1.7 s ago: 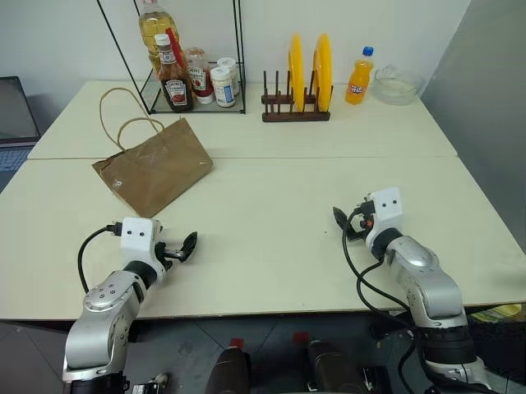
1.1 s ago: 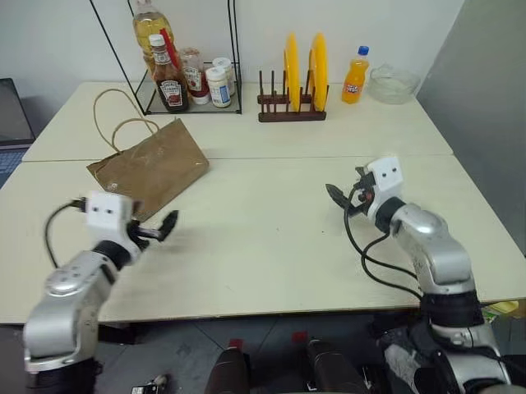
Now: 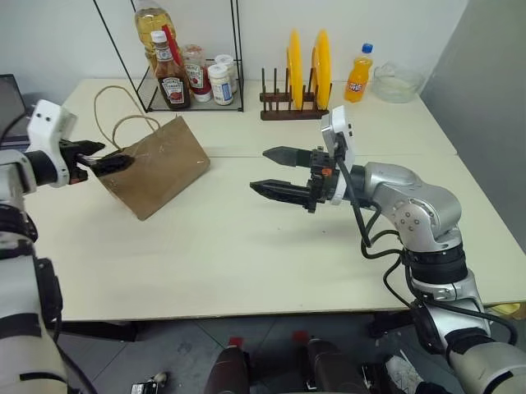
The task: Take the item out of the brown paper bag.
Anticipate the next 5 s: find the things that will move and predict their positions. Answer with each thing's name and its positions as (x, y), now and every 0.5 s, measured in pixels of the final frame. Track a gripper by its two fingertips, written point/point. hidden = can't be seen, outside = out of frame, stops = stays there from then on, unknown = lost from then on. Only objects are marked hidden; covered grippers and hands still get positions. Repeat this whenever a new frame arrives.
brown paper bag: (154, 167) (156, 165) (175, 160) (225, 159) (281, 168) (283, 172) (283, 172) (283, 172) (282, 175) (286, 196) (292, 219)
left gripper: (105, 145)/(135, 159) (123, 154)/(136, 161) (151, 154)/(155, 158) (202, 149)/(205, 153) (261, 154)/(265, 157) (264, 150)/(271, 166) (220, 140)/(232, 166) (197, 162)/(217, 187) (212, 208)/(238, 228) (213, 224)/(238, 245) (218, 239)/(238, 264)
right gripper: (249, 185)/(262, 154) (255, 184)/(270, 153) (266, 178)/(285, 149) (291, 175)/(315, 149) (328, 185)/(358, 165) (331, 183)/(362, 165) (322, 153)/(346, 136) (315, 136)/(325, 118) (312, 149)/(311, 136) (313, 181)/(315, 177) (323, 244)/(320, 228)

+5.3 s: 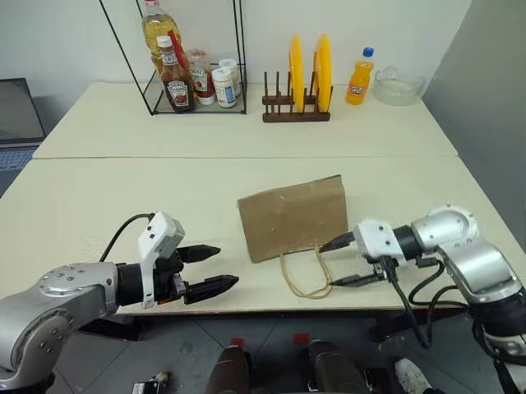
brown paper bag: (293, 219) (293, 219) (293, 215) (293, 218) (293, 220) (293, 222) (293, 223) (293, 224) (293, 212) stops
left gripper: (221, 250)/(239, 278) (236, 259)/(251, 291) (239, 259)/(254, 291) (243, 260)/(258, 292) (244, 257)/(258, 289) (245, 254)/(259, 286) (245, 254)/(259, 285) (246, 254)/(260, 285) (263, 257)/(279, 285) (277, 249)/(290, 268) (280, 262)/(281, 265)
right gripper: (329, 284)/(319, 250) (327, 301)/(314, 259) (311, 276)/(307, 254) (312, 278)/(311, 269) (311, 279)/(310, 272) (308, 282)/(306, 268) (305, 276)/(304, 267) (301, 268)/(302, 264) (295, 237)/(298, 231) (295, 235)/(297, 229) (294, 213)/(296, 208)

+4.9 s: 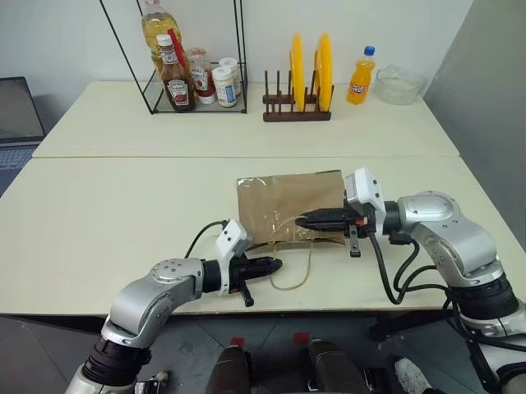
brown paper bag: (292, 210) (293, 211) (285, 212) (275, 213) (279, 210) (282, 209) stops
cola bottle with red cap: hidden (288, 211) (281, 211) (275, 212) (275, 212) (278, 211) (280, 210) (281, 208) stops
left gripper: (280, 261)/(282, 264) (278, 266)/(280, 270) (261, 274)/(265, 286) (231, 282)/(238, 318) (189, 245)/(193, 276) (243, 247)/(242, 252) (295, 253)/(294, 257) (304, 254)/(303, 258) (307, 269)/(305, 273) (307, 254)/(306, 257) (303, 227)/(312, 245)
right gripper: (295, 222)/(298, 217) (287, 177)/(289, 172) (281, 158)/(283, 152) (275, 157)/(277, 152) (277, 159)/(279, 154) (279, 161)/(280, 156) (280, 163)/(281, 158) (281, 165)/(282, 160) (280, 167)/(282, 162) stops

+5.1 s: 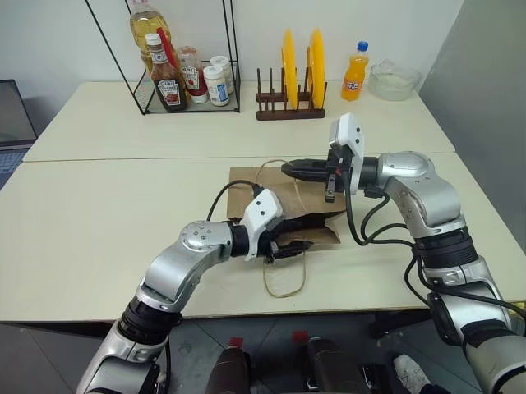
brown paper bag: (285, 208) (283, 199) (273, 195) (276, 198) (279, 194) (282, 190) (282, 199) stops
cola bottle with red cap: (281, 205) (279, 205) (273, 199) (274, 198) (276, 195) (278, 193) (270, 204) (254, 197) (242, 181) (196, 168) (163, 185)
left gripper: (302, 222)/(313, 243) (294, 209)/(310, 222) (285, 195)/(299, 212) (287, 193)/(296, 211) (286, 189)/(292, 208) (288, 185)/(293, 204) (284, 197)/(288, 216) (265, 183)/(272, 211) (249, 160)/(260, 198) (197, 151)/(214, 177) (164, 171)/(178, 191)
right gripper: (281, 170)/(283, 165) (280, 170)/(282, 165) (280, 166)/(282, 162) (278, 159)/(280, 154) (278, 159)/(279, 154) (278, 158)/(279, 154) (286, 149)/(288, 144) (291, 150)/(293, 145) (294, 153)/(296, 148) (292, 158)/(294, 154) (290, 164)/(292, 159)

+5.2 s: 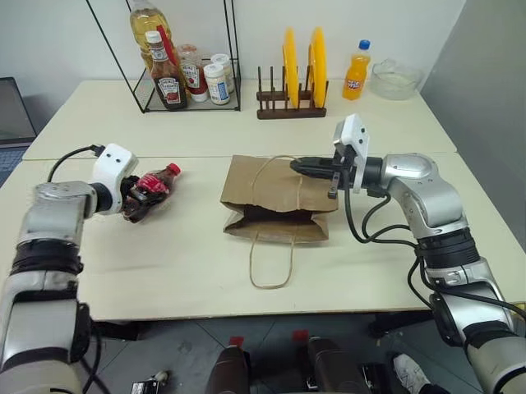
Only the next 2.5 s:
brown paper bag: (279, 199) (281, 181) (283, 168) (294, 159) (320, 153) (337, 147)
left gripper: (150, 180)/(164, 196) (173, 168)/(194, 197) (178, 176)/(202, 201) (174, 198)/(203, 213) (175, 225)/(209, 231) (182, 232)/(216, 238)
right gripper: (289, 166)/(291, 162) (290, 137)/(299, 123) (308, 138)/(326, 112) (337, 164)/(367, 140) (361, 196)/(399, 187) (362, 196)/(401, 187)

